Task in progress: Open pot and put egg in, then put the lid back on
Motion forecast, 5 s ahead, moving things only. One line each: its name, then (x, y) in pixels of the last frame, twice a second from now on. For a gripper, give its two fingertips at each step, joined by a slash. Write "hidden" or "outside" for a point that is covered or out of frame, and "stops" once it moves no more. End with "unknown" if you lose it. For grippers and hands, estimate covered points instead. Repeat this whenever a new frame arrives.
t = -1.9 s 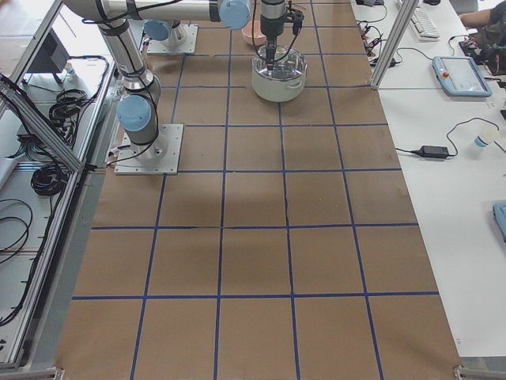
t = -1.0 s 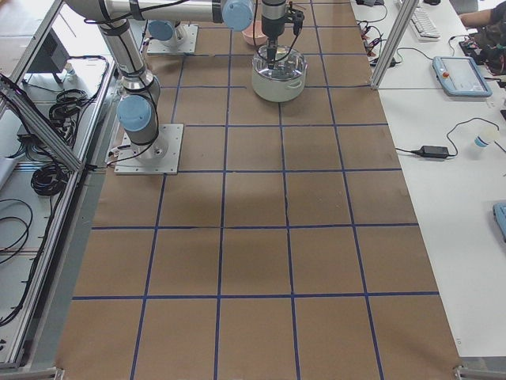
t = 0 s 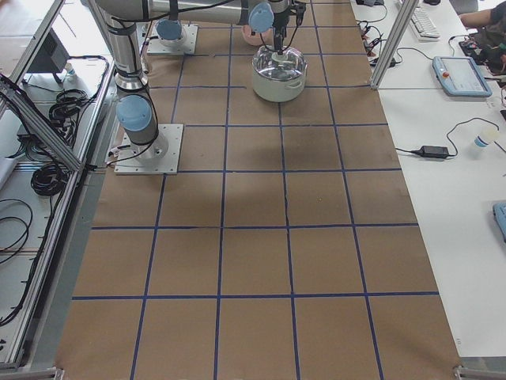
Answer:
glass pot lid: (280, 63) (280, 63) (280, 63) (280, 62) (281, 62) (282, 62) (287, 65) (292, 68) (294, 72) (293, 76) (292, 78)
black robot gripper: (279, 55)/(279, 50) (278, 56)/(278, 52) (277, 58)/(277, 53) (278, 58)/(278, 54) (280, 58)/(280, 54) (282, 57)/(282, 54) (287, 60)/(287, 57) (292, 63)/(292, 60) (294, 66)/(294, 63) (293, 69)/(293, 66) (292, 70)/(292, 66)

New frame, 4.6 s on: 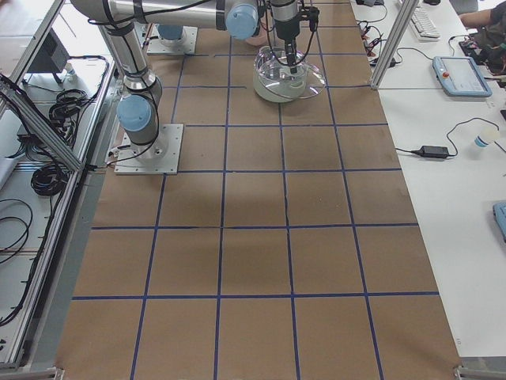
glass pot lid: (293, 78) (291, 78) (290, 78) (290, 78) (289, 78) (289, 78) (289, 77) (287, 70) (285, 63) (283, 56) (282, 54)
black robot gripper: (293, 70)/(293, 66) (291, 70)/(291, 66) (290, 70)/(290, 67) (290, 70)/(290, 67) (289, 70)/(289, 67) (289, 70)/(289, 67) (289, 69)/(289, 66) (288, 63)/(288, 60) (286, 57)/(286, 54) (284, 51)/(284, 48) (282, 49)/(282, 46)

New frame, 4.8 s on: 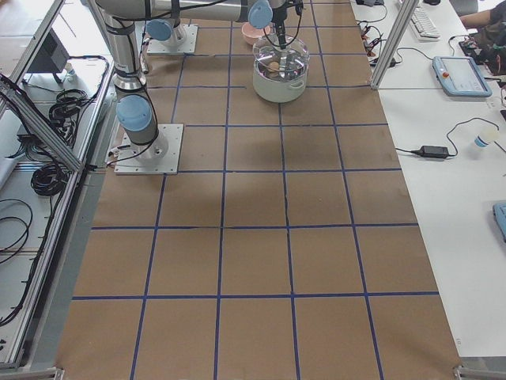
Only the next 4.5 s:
black robot gripper: (282, 48)/(282, 45) (283, 51)/(283, 47) (283, 53)/(283, 50) (283, 55)/(283, 51) (284, 56)/(284, 53) (285, 57)/(285, 53) (285, 57)/(285, 53) (288, 57)/(288, 52) (295, 58)/(294, 54) (300, 65)/(299, 60)

